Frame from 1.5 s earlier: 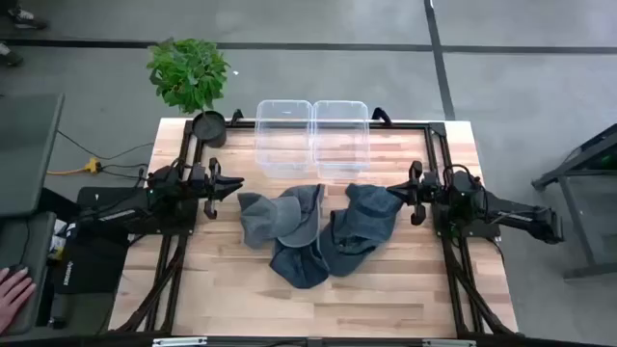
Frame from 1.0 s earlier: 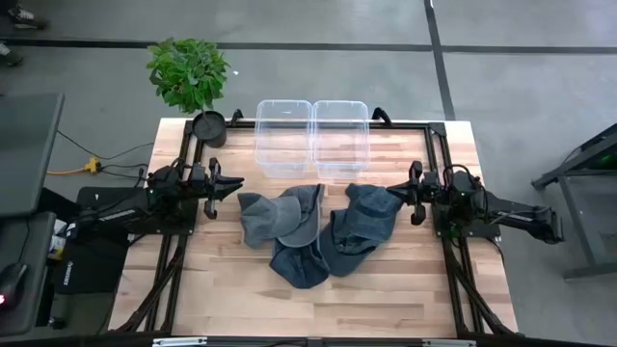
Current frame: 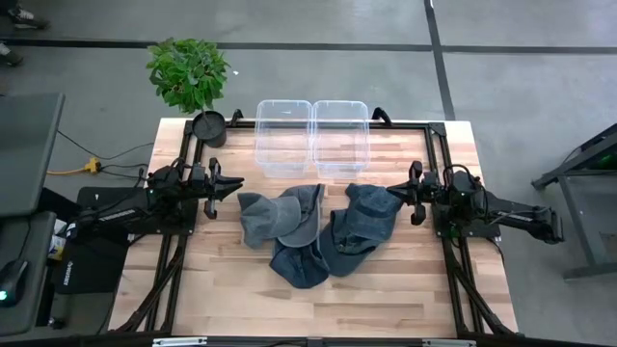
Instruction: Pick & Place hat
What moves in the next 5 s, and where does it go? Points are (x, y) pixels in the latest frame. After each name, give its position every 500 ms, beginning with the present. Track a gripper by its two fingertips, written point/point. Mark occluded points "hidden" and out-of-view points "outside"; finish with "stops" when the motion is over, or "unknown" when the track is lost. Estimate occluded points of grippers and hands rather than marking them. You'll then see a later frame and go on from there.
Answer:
robot's left gripper: (242, 185)/(242, 185) (242, 185)/(242, 185) (242, 185)/(242, 185) (242, 185)/(242, 185) (242, 183)/(242, 183) (242, 178)/(242, 178) (243, 179)/(240, 177) (235, 181)/(235, 177) (236, 201)/(243, 196) (237, 226)/(248, 221) (240, 228)/(250, 221)

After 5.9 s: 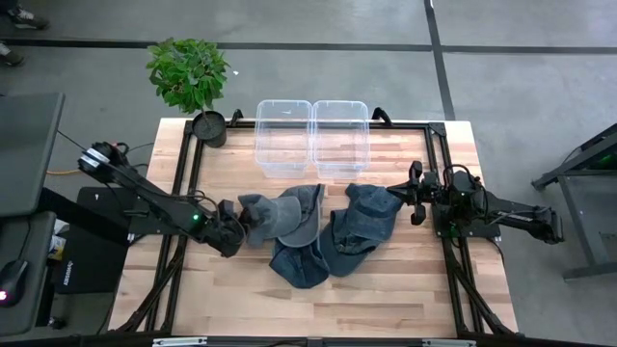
grey baseball cap: (269, 219) (271, 217) (273, 216) (277, 214) (279, 214) (280, 214) (281, 214) (281, 211) stops
robot's left gripper: (257, 225)/(265, 219) (264, 223)/(271, 216) (267, 224)/(273, 218) (270, 222)/(277, 216) (274, 221)/(282, 217) (275, 222)/(280, 219) (281, 220)/(281, 220) (278, 213)/(278, 213) (278, 209)/(278, 209) stops

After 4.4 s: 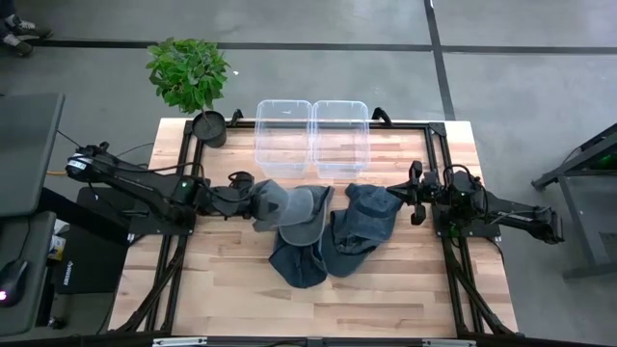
grey baseball cap: (280, 205) (280, 207) (280, 207) (281, 207) (283, 207) (287, 207) (289, 207) (291, 209) (292, 210) (291, 207) (292, 202)
robot's right gripper: (386, 189)/(386, 189) (387, 188)/(387, 188) (386, 184)/(386, 184) (371, 187)/(373, 177) (346, 201)/(345, 183) (315, 202)/(312, 184) (312, 211)/(308, 194) (305, 203)/(303, 188) (302, 199)/(301, 192) (302, 195)/(302, 194) (304, 194)/(304, 194)

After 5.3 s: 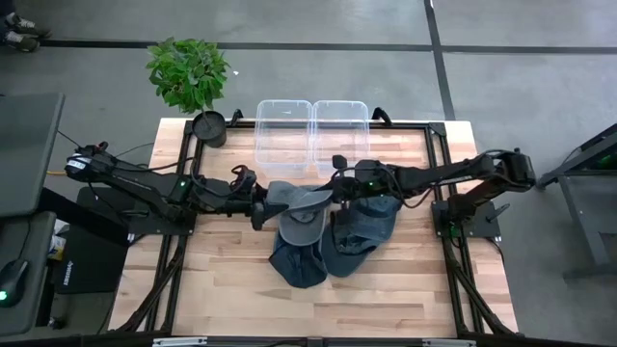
grey baseball cap: (296, 200) (307, 197) (322, 187) (346, 146) (346, 119) (342, 120) (342, 123) (342, 125) (343, 127) (344, 135) (345, 139)
robot's left gripper: (284, 196)/(289, 206) (285, 196)/(287, 208) (266, 165)/(275, 176) (255, 149)/(267, 158) (262, 124)/(273, 134) (270, 117)/(275, 124) (277, 120)/(280, 127) stops
robot's right gripper: (313, 194)/(313, 193) (324, 193)/(324, 193) (345, 179)/(345, 179) (368, 132)/(368, 131) (363, 110)/(363, 110) (355, 110)/(355, 110) (361, 111)/(361, 111) (357, 120)/(357, 120) (355, 119)/(355, 119) (350, 125)/(350, 125) (350, 128)/(351, 123)

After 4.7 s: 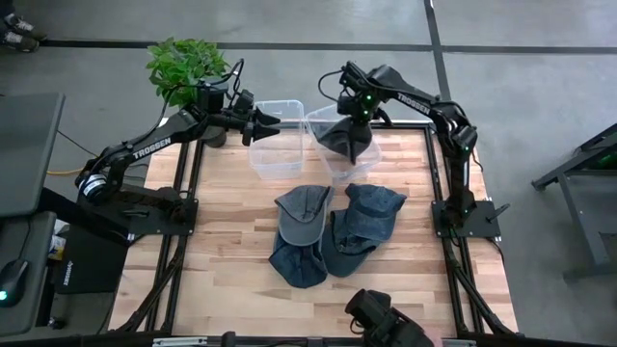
robot's left gripper: (279, 123)/(280, 130) (279, 124)/(280, 131) (279, 124)/(280, 131) (281, 132)/(280, 139) (283, 164)/(283, 174) (287, 197)/(292, 208) (274, 224)/(286, 230) (270, 204)/(283, 209) (273, 206)/(286, 209) (279, 205)/(290, 205) (284, 208)/(295, 207)
robot's right gripper: (352, 130)/(352, 129) (348, 120)/(350, 113) (342, 104)/(345, 97) (332, 133)/(332, 126) (332, 158)/(331, 152) (334, 193)/(333, 188) (341, 208)/(342, 202) (352, 225)/(353, 220) (366, 219)/(368, 215) stops

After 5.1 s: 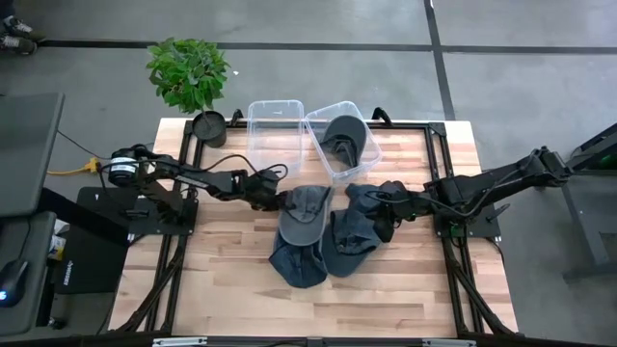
grey baseball cap: (304, 214) (306, 215) (308, 217) (317, 219) (320, 219) (319, 218) (319, 217) (320, 216) (323, 214) (325, 211) (332, 209)
robot's left gripper: (287, 208)/(297, 208) (288, 210)/(296, 210) (292, 210)/(292, 210) (301, 208)/(302, 208) (305, 208)/(305, 208) (306, 206)/(306, 206) (306, 206)/(306, 206) (309, 204)/(309, 204) (312, 201)/(312, 201) (312, 199)/(312, 199) (319, 196)/(319, 196)
robot's right gripper: (364, 216)/(366, 213) (364, 214)/(366, 211) (364, 214)/(366, 211) (364, 217)/(366, 214) (365, 221)/(366, 218) (360, 236)/(359, 232) (340, 249)/(338, 244) (330, 259)/(325, 243) (309, 254)/(307, 236) (308, 250)/(309, 233) (310, 248)/(313, 231)

